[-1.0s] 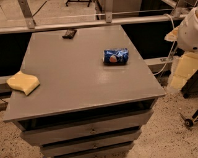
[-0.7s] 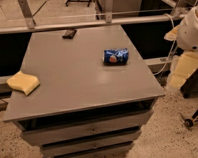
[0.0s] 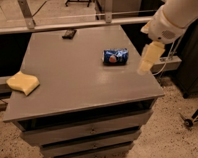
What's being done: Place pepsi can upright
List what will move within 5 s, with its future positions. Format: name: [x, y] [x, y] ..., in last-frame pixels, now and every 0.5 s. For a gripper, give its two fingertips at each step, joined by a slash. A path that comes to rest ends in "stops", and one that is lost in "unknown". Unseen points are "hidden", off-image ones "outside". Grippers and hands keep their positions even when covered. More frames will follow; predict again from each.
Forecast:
blue Pepsi can: [116, 56] [116, 56] [116, 56] [116, 56] [117, 57] [117, 56] [115, 47] [113, 40] [111, 38] [111, 43] [113, 50]
robot gripper with yellow fingers: [141, 72]/[142, 31] [118, 67]/[123, 33] [107, 66]/[113, 36] [101, 66]/[108, 39] [101, 66]/[106, 46] [102, 62]/[105, 50] [99, 50]/[103, 40] [97, 39]/[101, 29] [98, 33]/[101, 25] [102, 37]/[104, 29] [107, 43]/[108, 36]

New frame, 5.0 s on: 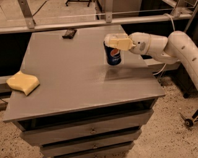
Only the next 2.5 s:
blue Pepsi can: [113, 50] [115, 55] [117, 58] stops
robot gripper with yellow fingers: [107, 43]/[108, 36] [110, 47]/[110, 41] [112, 51]/[113, 44] [120, 58]/[119, 47] [138, 62]/[138, 43] [149, 63]/[152, 39]

